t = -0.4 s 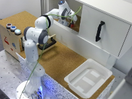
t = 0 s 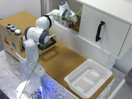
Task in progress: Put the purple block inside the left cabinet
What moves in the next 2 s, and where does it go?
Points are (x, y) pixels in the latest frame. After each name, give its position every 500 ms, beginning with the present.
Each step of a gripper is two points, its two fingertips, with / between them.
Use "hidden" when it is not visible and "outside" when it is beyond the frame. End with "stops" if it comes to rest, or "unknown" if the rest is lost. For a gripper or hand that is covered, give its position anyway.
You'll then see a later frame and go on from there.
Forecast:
gripper: (74, 22)/(69, 19) (73, 21)/(70, 19) (71, 19)/(69, 18) (65, 18)/(62, 17) (61, 17)/(59, 17)

